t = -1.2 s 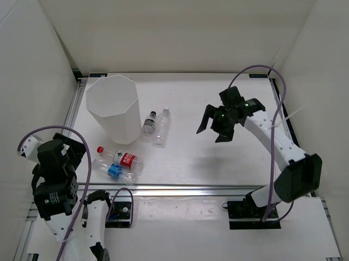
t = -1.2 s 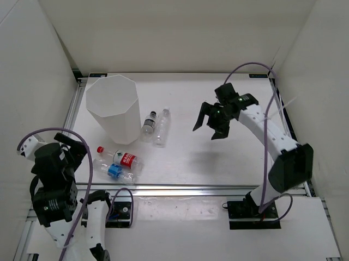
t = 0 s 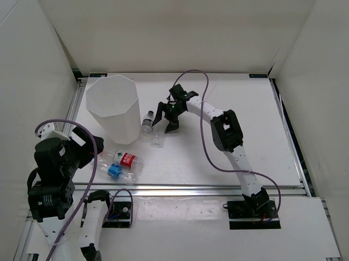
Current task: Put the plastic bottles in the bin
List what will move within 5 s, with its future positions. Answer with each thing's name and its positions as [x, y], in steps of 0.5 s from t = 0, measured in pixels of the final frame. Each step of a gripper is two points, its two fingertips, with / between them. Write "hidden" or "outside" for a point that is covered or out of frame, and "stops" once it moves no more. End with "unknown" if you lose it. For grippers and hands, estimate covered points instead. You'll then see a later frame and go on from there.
clear bottle with white cap: [160, 128] [160, 101] [140, 68] [121, 85] [114, 107] [112, 109] [111, 110] [110, 112] [111, 113] [115, 112] [117, 110]
small bottle with black label: [147, 125] [149, 125] [150, 124] [152, 123] [152, 123] [152, 123] [149, 104] [147, 84] [132, 80] [116, 89] hidden
robot's left gripper: [84, 151]/[101, 139] [80, 150]/[98, 137] [86, 151]/[103, 139] [87, 152]/[104, 139] [91, 154]/[106, 140] [92, 159]/[107, 145] [91, 163]/[107, 149] [93, 167]/[105, 151] [98, 172]/[108, 155] [100, 172]/[111, 155] [108, 180]/[118, 163]
robot's right gripper: [153, 126]/[164, 132] [171, 119]/[178, 123] [121, 71]/[128, 70] [120, 74]/[137, 69] [158, 87]/[171, 84] [153, 108]/[163, 109] [150, 125]/[155, 126] [170, 133]/[176, 136] [126, 79]/[131, 78] [121, 87]/[133, 84] [152, 78]/[165, 73]

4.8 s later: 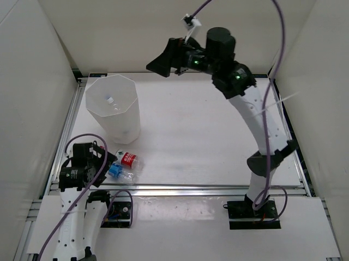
bottle with blue label: [115, 171] [116, 172] [107, 166] [102, 149] [114, 128] [127, 107] stops
bottle with red label: [122, 158] [123, 157] [123, 157] [123, 157] [123, 157] [123, 157] [121, 157] [119, 158] [116, 153] [74, 107] [102, 97]
robot's left gripper: [105, 176]/[115, 159] [110, 183]/[120, 167] [114, 181]/[119, 170] [84, 136]/[87, 123] [93, 93]/[107, 78] [81, 120]/[92, 106] [119, 161]/[126, 147] [121, 168]/[128, 154] [121, 163]/[124, 154] [82, 123]/[86, 112] [85, 91]/[102, 79]
robot's right gripper: [146, 67]/[160, 62] [154, 90]/[168, 87] [169, 96]/[183, 92] [173, 107]/[187, 104] [173, 109]/[186, 106] [183, 116]/[196, 114] [179, 120]/[192, 118] [180, 121]/[192, 120] [180, 118]/[192, 117] [177, 118]/[188, 117] [173, 113]/[185, 113]

